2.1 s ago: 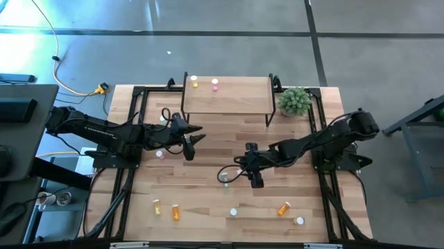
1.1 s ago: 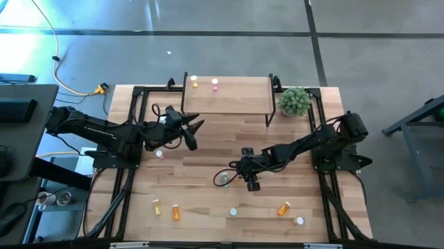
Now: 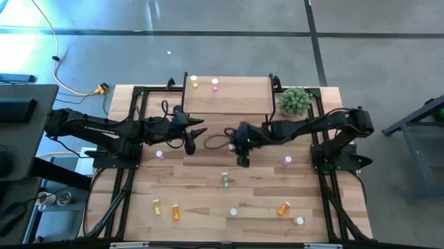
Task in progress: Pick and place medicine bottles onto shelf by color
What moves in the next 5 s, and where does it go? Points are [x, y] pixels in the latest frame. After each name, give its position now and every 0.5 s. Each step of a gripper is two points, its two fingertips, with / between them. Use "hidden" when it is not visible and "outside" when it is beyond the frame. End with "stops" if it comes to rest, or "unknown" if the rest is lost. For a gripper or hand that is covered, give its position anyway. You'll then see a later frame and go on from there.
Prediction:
orange medicine bottle: [232, 148] [229, 116] [237, 78] [248, 62] hidden hidden hidden hidden hidden hidden [239, 86]
robot's left gripper: [204, 121]/[207, 128] [205, 125]/[207, 131] [205, 125]/[207, 132] [203, 127]/[205, 134] [203, 127]/[205, 134] [203, 127]/[205, 134] [202, 127]/[204, 134] [202, 128]/[204, 134] [202, 128]/[204, 134] [202, 128]/[204, 135] [195, 138]/[197, 144]
robot's right gripper: [230, 150]/[231, 145] [225, 120]/[226, 115] [236, 73]/[238, 68] [245, 67]/[247, 64] [234, 82]/[236, 79] [238, 85]/[240, 81] [237, 87]/[239, 83] [237, 87]/[240, 83] [237, 86]/[240, 80] [234, 82]/[237, 76] [235, 75]/[238, 69]

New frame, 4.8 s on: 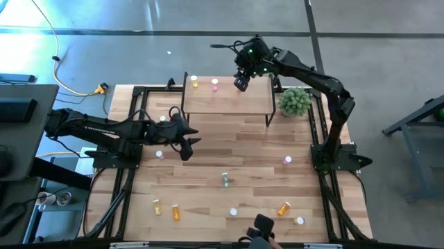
robot's left gripper: [198, 132]/[201, 139] [191, 147]/[193, 153] [189, 153]/[191, 159] [189, 154]/[191, 160] [189, 155]/[191, 161] [189, 159]/[190, 165] stops
robot's right gripper: [234, 77]/[238, 71] [237, 86]/[240, 80] [237, 120]/[238, 113] [247, 149]/[247, 142] [253, 173]/[252, 166] [250, 199]/[248, 191] [247, 208]/[242, 197] [239, 218]/[234, 207] [236, 220]/[231, 209] stops

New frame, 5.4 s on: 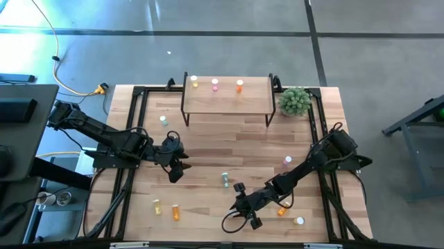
green medicine bottle: [233, 212] [231, 199] [227, 178] [238, 127] [258, 86] [270, 69] [269, 71] [263, 80] [260, 86] stops
robot's right gripper: [233, 216]/[231, 211] [230, 212]/[228, 207] [223, 179]/[222, 174] [233, 127]/[235, 122] [257, 80]/[261, 77] [269, 68]/[272, 65] [263, 74]/[266, 71] [256, 84]/[259, 82] stops

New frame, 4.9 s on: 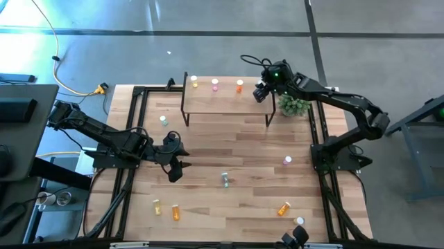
robot's left gripper: [189, 155]/[191, 164] [189, 155]/[191, 164] [189, 155]/[191, 165] [189, 155]/[191, 165] [189, 159]/[190, 168] [179, 158]/[183, 165] [167, 154]/[173, 160] [159, 163]/[166, 168] [156, 158]/[165, 162] [157, 151]/[165, 154] [157, 151]/[164, 154]
robot's right gripper: [256, 85]/[261, 81] [260, 82]/[266, 78] [263, 110]/[267, 104] [269, 138]/[273, 132] [276, 151]/[280, 146] stops

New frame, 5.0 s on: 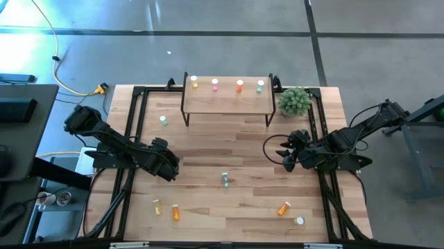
robot's left gripper: [157, 151]/[164, 154] [159, 152]/[163, 154] [172, 149]/[176, 152] [190, 121]/[194, 125] [199, 88]/[203, 91] [208, 85]/[212, 88] [211, 94]/[215, 98] stops

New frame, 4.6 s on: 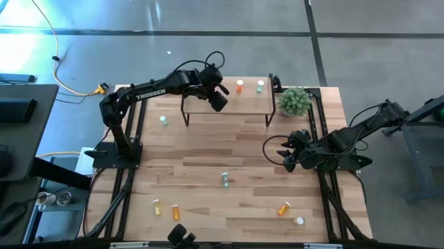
robot's left gripper: [212, 92]/[217, 97] [212, 93]/[216, 97] [211, 94]/[215, 98] [210, 93]/[214, 98] [208, 91]/[212, 96] [220, 95]/[224, 99] [228, 94]/[233, 98] [223, 94]/[228, 98] [225, 96]/[230, 101] [211, 90]/[216, 95] [187, 92]/[192, 97]
robot's right gripper: [277, 151]/[281, 145] [277, 151]/[281, 145] [277, 151]/[281, 145] [277, 151]/[281, 145] [277, 151]/[281, 145] [277, 151]/[281, 145] [277, 151]/[281, 145] [276, 152]/[280, 146] [275, 152]/[279, 146] [267, 140]/[271, 134] [259, 124]/[263, 118]

